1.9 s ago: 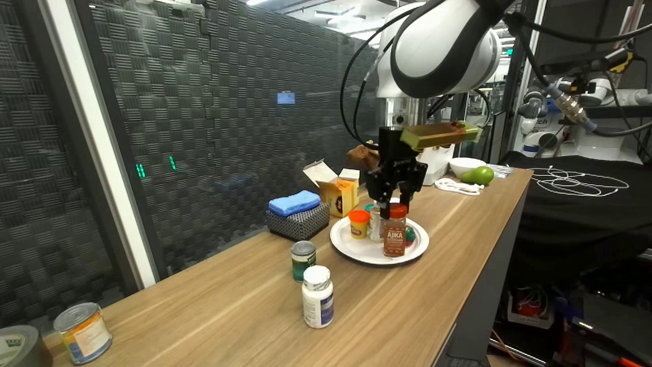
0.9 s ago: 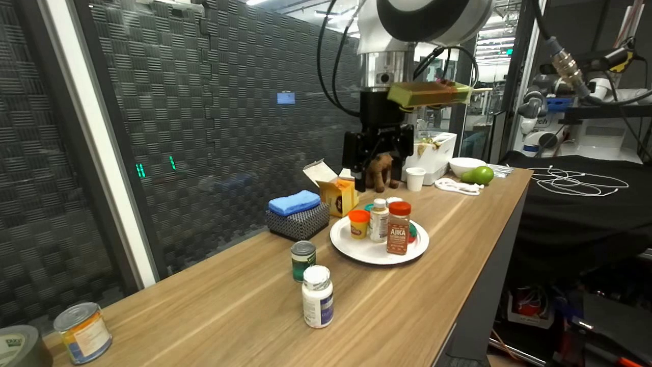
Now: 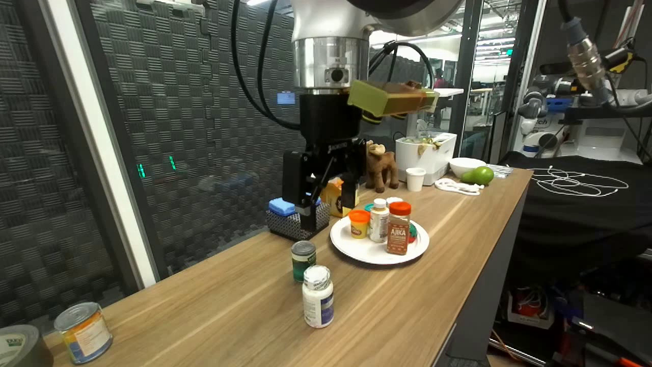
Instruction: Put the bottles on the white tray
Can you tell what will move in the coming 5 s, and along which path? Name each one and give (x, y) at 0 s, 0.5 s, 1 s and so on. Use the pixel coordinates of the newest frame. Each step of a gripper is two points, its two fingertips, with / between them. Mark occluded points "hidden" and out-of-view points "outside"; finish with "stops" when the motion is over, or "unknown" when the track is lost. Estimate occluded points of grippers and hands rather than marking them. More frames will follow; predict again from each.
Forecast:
white pill bottle with purple label: (318, 297) (318, 297) (318, 297) (318, 294) (320, 281) (322, 269) (330, 257) (348, 247) (365, 237) (376, 234) (376, 236)
gripper: (346, 207)/(310, 229) (336, 237)/(301, 264) (339, 250)/(305, 279) (340, 256)/(306, 286) (333, 270)/(312, 289) (328, 266)/(312, 280) (341, 220)/(327, 229) (365, 205)/(351, 214) (380, 210)/(366, 218) (387, 216)/(371, 226) (377, 201)/(347, 217)

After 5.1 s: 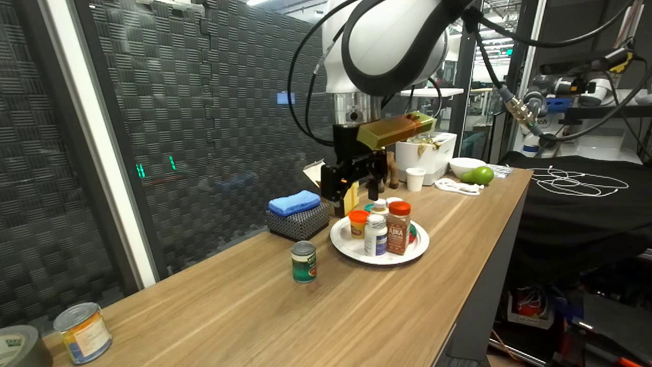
small green can: (304, 262) (304, 262) (304, 262) (304, 262) (304, 262) (305, 261) (312, 249) (325, 225) (340, 215) (351, 220) (354, 224)
gripper: (373, 200)/(342, 216) (345, 208)/(313, 225) (324, 220)/(291, 237) (320, 236)/(287, 255) (318, 241)/(286, 262) (315, 246)/(294, 259) (314, 240)/(301, 249) (330, 205)/(317, 211) (346, 206)/(333, 212) (358, 211)/(344, 218) (359, 215)/(346, 221)

